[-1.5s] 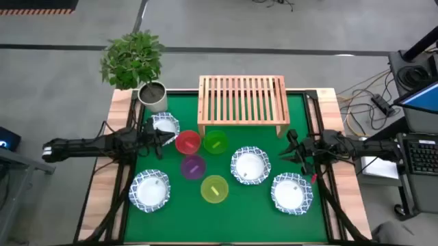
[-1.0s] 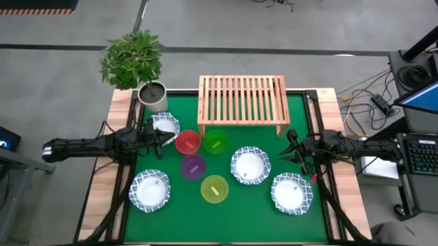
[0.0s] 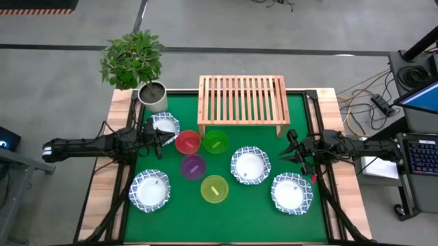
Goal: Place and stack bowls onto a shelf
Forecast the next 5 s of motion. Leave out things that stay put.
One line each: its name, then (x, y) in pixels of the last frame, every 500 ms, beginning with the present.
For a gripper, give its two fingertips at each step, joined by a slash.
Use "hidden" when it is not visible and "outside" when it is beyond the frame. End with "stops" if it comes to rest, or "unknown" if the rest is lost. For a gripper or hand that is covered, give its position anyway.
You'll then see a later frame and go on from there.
robot's left gripper: (175, 134)/(175, 134) (175, 134)/(175, 134) (175, 134)/(175, 134) (175, 134)/(175, 134) (175, 134)/(175, 134) (175, 134)/(175, 134) (175, 134)/(175, 134) (171, 124)/(171, 124) (173, 127)/(173, 127) (193, 150)/(193, 150) (191, 177)/(191, 179)
robot's right gripper: (278, 159)/(277, 156) (278, 159)/(277, 156) (278, 159)/(277, 156) (278, 159)/(277, 156) (276, 155)/(275, 152) (277, 148)/(277, 146) (283, 136)/(283, 133) (283, 126)/(283, 123) (275, 125)/(275, 122) stops

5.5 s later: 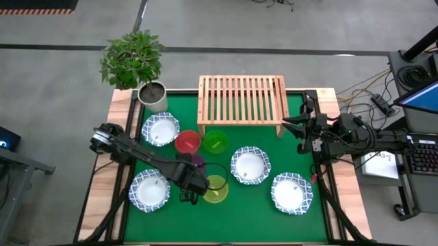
purple plastic bowl: (193, 167) (193, 167) (193, 167) (192, 168) (195, 168) (208, 156) (214, 121) (214, 98) (215, 90) stops
robot's left gripper: (189, 174)/(190, 182) (193, 178)/(193, 186) (189, 178)/(190, 183) (191, 182)/(191, 182) (195, 185)/(195, 185) (209, 173)/(209, 173) (219, 135)/(219, 135) (215, 106)/(215, 106) (218, 102)/(218, 102) (218, 99)/(219, 100) (219, 97)/(220, 102)

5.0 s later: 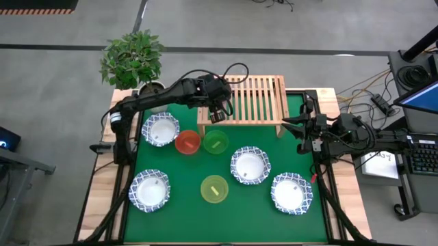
blue-patterned white paper bowl: (161, 129) (161, 129) (161, 129) (161, 129) (161, 129) (161, 129) (161, 129) (161, 129) (180, 127) (204, 124) (228, 121)
robot's left gripper: (219, 97)/(220, 102) (208, 118)/(210, 123) (196, 144)/(196, 150) (175, 151)/(177, 157) (164, 145)/(166, 150) (166, 141)/(167, 145) (165, 139)/(168, 144) (164, 142)/(165, 143) (166, 141)/(166, 141) (180, 149)/(180, 149) (224, 142)/(224, 142)

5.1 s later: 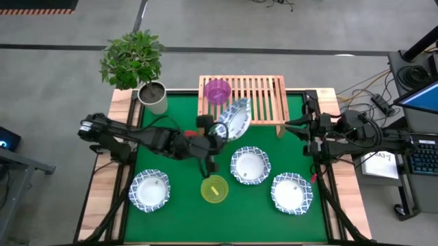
blue-patterned white paper bowl: (233, 120) (244, 102) (249, 92) (252, 94) (254, 96) (257, 97) (259, 99) (259, 99) (260, 97) (260, 93) (261, 92)
robot's left gripper: (230, 137)/(230, 137) (245, 117)/(245, 117) (250, 108)/(250, 108) (252, 110)/(252, 110) (251, 107)/(253, 110) (251, 103)/(254, 110) (242, 103)/(244, 111) (235, 123)/(236, 132) (218, 141)/(220, 150) (200, 143)/(202, 152) (191, 147)/(193, 155)
robot's right gripper: (277, 129)/(277, 126) (285, 133)/(284, 130) (284, 134)/(284, 130) (284, 134)/(284, 131) (284, 134)/(284, 131) (284, 134)/(283, 131) (280, 134)/(280, 131) (260, 135)/(260, 132) (256, 123)/(257, 120) (258, 109)/(260, 107) (251, 137)/(251, 135)

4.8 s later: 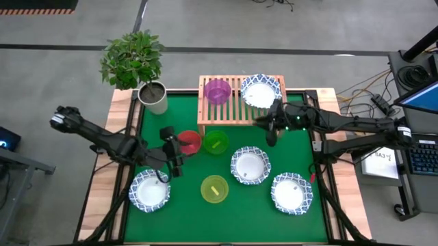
green plastic bowl: (216, 142) (216, 142) (216, 142) (216, 142) (216, 142) (216, 142) (216, 142) (216, 143) (215, 145) (210, 140) (214, 104)
robot's left gripper: (193, 144)/(195, 152) (190, 148)/(192, 156) (190, 159)/(191, 167) (181, 169)/(181, 178) (179, 167)/(179, 175) stops
robot's right gripper: (252, 123)/(252, 121) (253, 151)/(253, 148) (232, 154)/(233, 151) (216, 153)/(217, 151) (211, 154)/(212, 151) (208, 153)/(209, 150) (209, 159)/(211, 150) (211, 156)/(212, 151) (210, 155)/(210, 155) (205, 157)/(205, 157) (208, 109)/(208, 109)

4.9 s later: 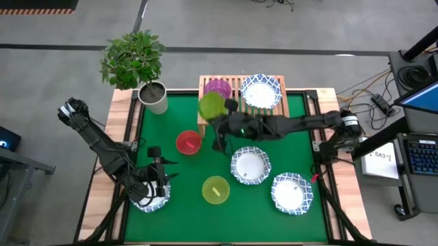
green plastic bowl: (213, 107) (217, 92) (218, 88) (217, 92) stops
robot's right gripper: (207, 118)/(207, 118) (212, 96)/(212, 96) (210, 96)/(212, 94) (207, 104)/(210, 99) (207, 144)/(208, 143) (212, 170)/(214, 165) (244, 186)/(247, 180) (248, 196)/(248, 188) (243, 185)/(242, 177) (242, 186)/(242, 179) (247, 186)/(247, 180)

